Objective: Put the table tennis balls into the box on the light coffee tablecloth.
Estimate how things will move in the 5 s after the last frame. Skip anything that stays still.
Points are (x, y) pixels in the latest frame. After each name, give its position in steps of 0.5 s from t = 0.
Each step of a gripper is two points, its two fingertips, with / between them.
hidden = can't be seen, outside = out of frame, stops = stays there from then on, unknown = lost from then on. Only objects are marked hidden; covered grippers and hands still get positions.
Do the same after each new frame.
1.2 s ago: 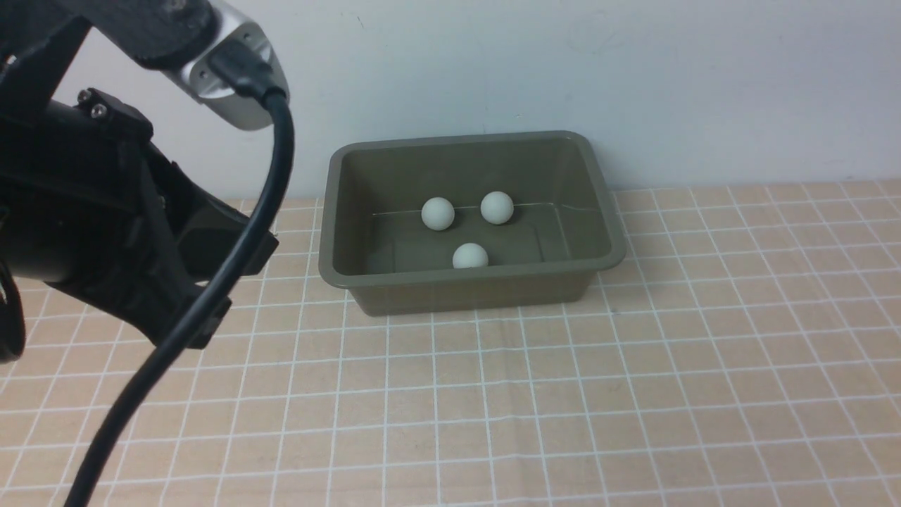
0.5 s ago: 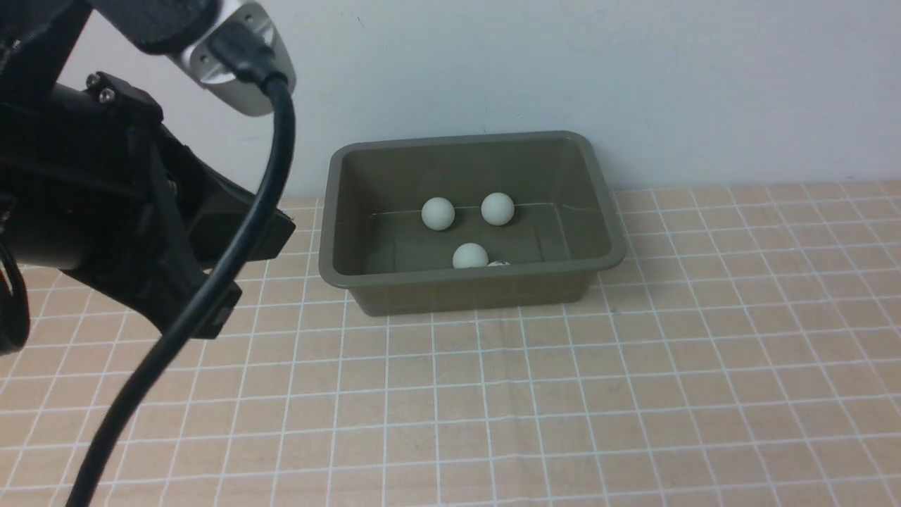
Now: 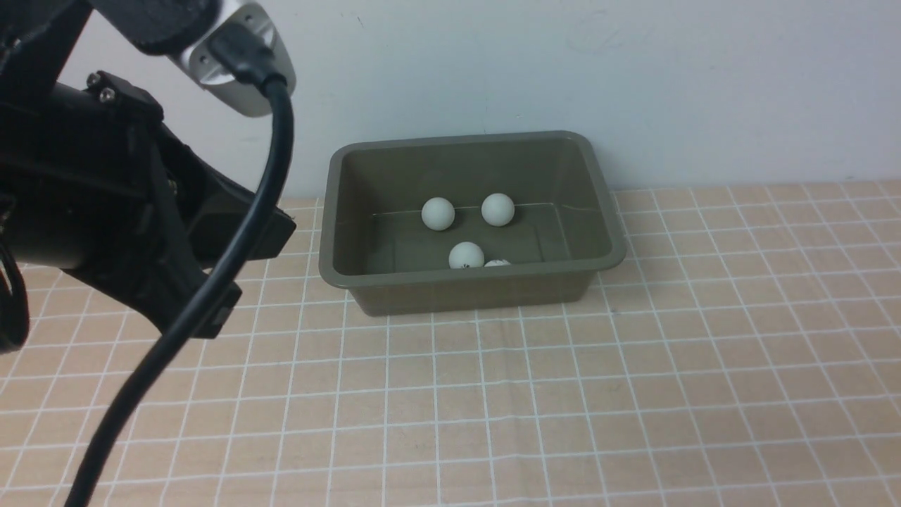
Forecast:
robot's left gripper: (278, 233)/(278, 233) (289, 236)/(289, 236) (324, 228)/(324, 228) (163, 173)/(163, 173) (3, 351)/(3, 351) outside (36, 504)/(36, 504) outside outside stops

